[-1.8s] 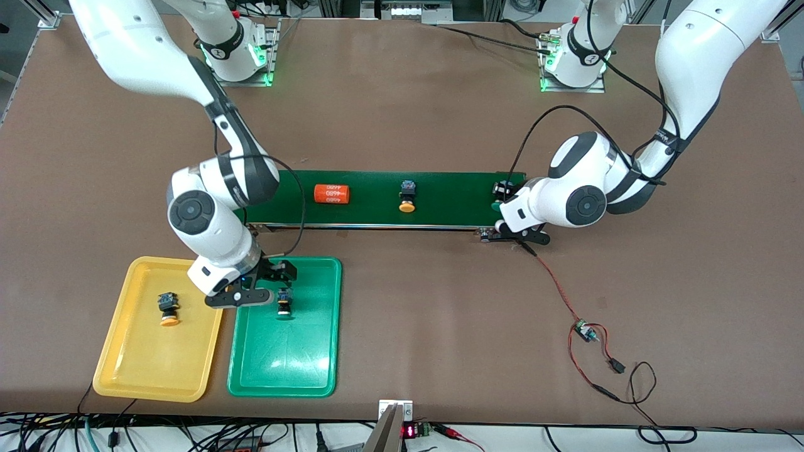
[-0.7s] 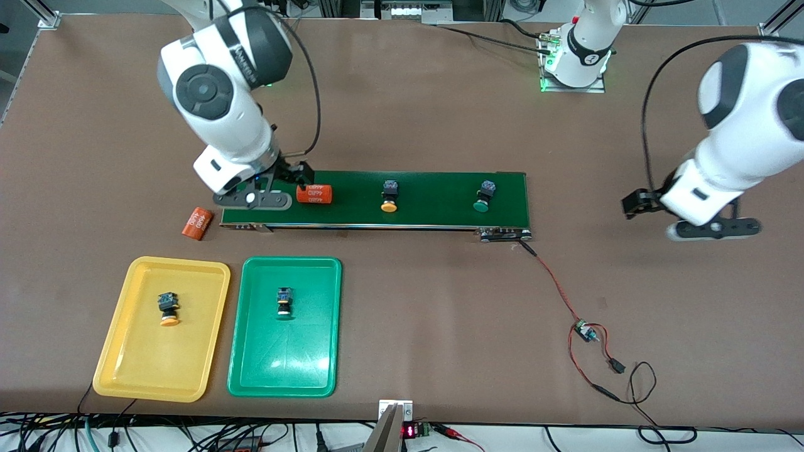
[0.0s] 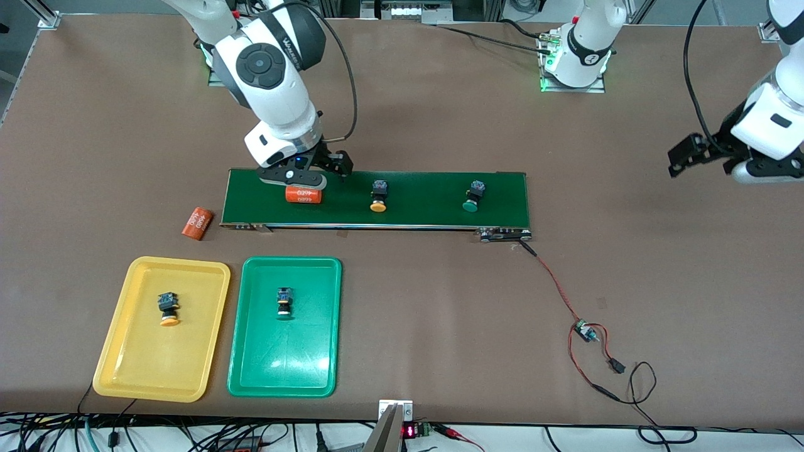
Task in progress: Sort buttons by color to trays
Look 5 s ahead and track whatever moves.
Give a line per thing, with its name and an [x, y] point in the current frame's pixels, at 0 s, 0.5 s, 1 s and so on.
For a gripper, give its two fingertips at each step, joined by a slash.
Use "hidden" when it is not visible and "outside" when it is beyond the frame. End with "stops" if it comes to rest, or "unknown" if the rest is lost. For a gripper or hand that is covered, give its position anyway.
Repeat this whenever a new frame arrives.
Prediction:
yellow push button: [378, 196] [371, 196] [364, 196] [357, 196] [351, 196] [343, 196] [337, 196] [298, 209] [258, 222] [218, 236] [183, 263]
green push button: [474, 196] [466, 196] [460, 196] [452, 196] [445, 196] [438, 196] [431, 196] [423, 195] [416, 195] [408, 195] [401, 195]
orange cylinder: [303, 193] [296, 193] [289, 193] [282, 193] [274, 192] [266, 192] [260, 192] [253, 192] [245, 192] [238, 192] [230, 192]
robot's left gripper: [672, 173]/[722, 171] [654, 150]/[705, 150] [650, 156]/[699, 158] stops
robot's right gripper: [303, 173]/[340, 178] [313, 179]/[349, 185] [314, 183]/[349, 188] [316, 183]/[351, 188] [320, 187]/[354, 191] [319, 191]/[353, 195] [323, 195]/[346, 198] [322, 202]/[334, 204] [293, 216]/[307, 217] [213, 241]/[228, 241] [174, 270]/[188, 270]

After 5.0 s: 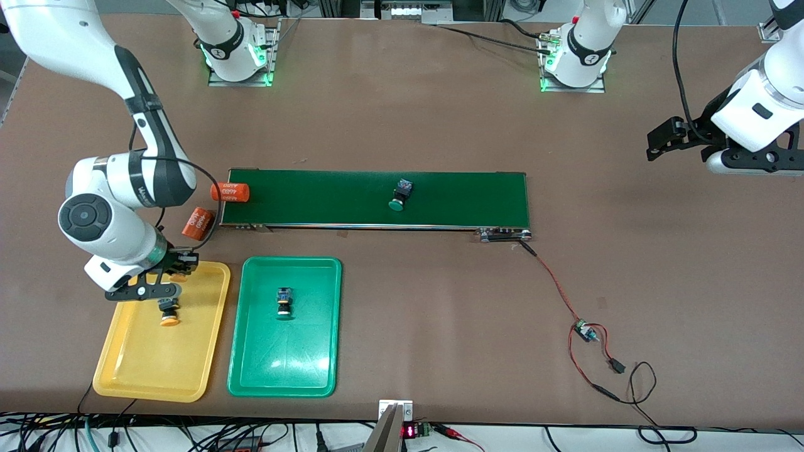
yellow push button: [180, 265] [182, 279] [185, 293] stops
green push button: [401, 195] [393, 195] [386, 195] [378, 195] [371, 195] [365, 195] [358, 195] [350, 195] [343, 195] [334, 195] [328, 195]
orange cylinder: [230, 192] [217, 192] [204, 192] [194, 191] [193, 191] hidden hidden [193, 191] stops
robot's right gripper: [173, 272]/[187, 271] [167, 293]/[181, 292] [170, 301]/[186, 300] [176, 292]/[212, 294] [215, 250]/[252, 256] [225, 219]/[264, 225] [271, 185]/[308, 190] [293, 175]/[328, 180] [306, 176]/[340, 182] [309, 186]/[342, 191] [306, 192]/[339, 198]

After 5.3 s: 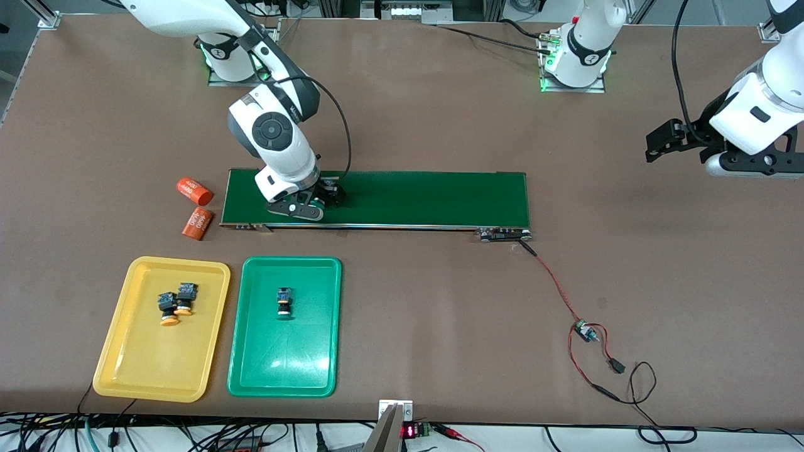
green push button: [323, 195] [316, 199] [309, 203] [295, 218] [299, 252] [311, 283] [315, 301] [318, 311] stops
robot's right gripper: [302, 197]/[334, 203] [309, 202]/[326, 205] [309, 208]/[320, 211] [284, 225]/[299, 227] [286, 265]/[300, 265] [307, 301]/[319, 301] [307, 310]/[319, 308] [295, 311]/[328, 308] [263, 300]/[302, 299] [212, 254]/[255, 256] [156, 191]/[204, 195]

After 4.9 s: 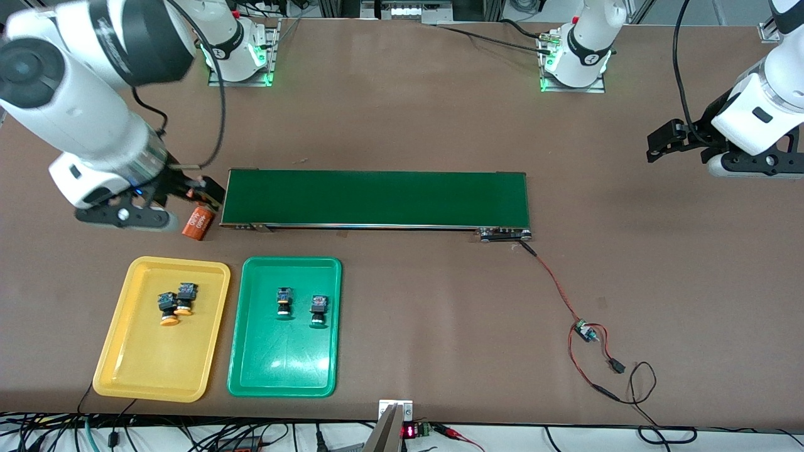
robot's right gripper: [166, 202]/[214, 207] [120, 156]/[170, 161] [104, 146]/[151, 151] [98, 147]/[145, 149] [95, 151]/[143, 151] [82, 151]/[131, 150] [82, 150]/[130, 150] [84, 151]/[131, 152] [82, 147]/[131, 149] [84, 147]/[132, 148] [89, 156]/[136, 157]

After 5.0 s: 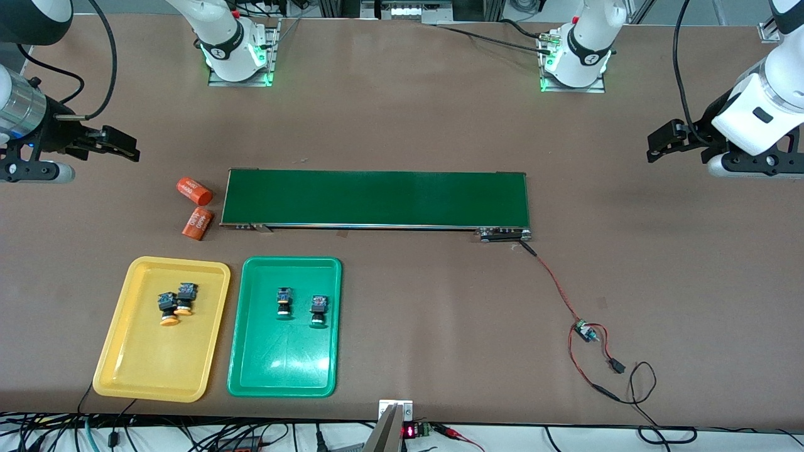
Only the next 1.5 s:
robot's right gripper: [88, 156]/[135, 157] [91, 157]/[138, 158] [105, 158]/[152, 157] [113, 158]/[160, 156]

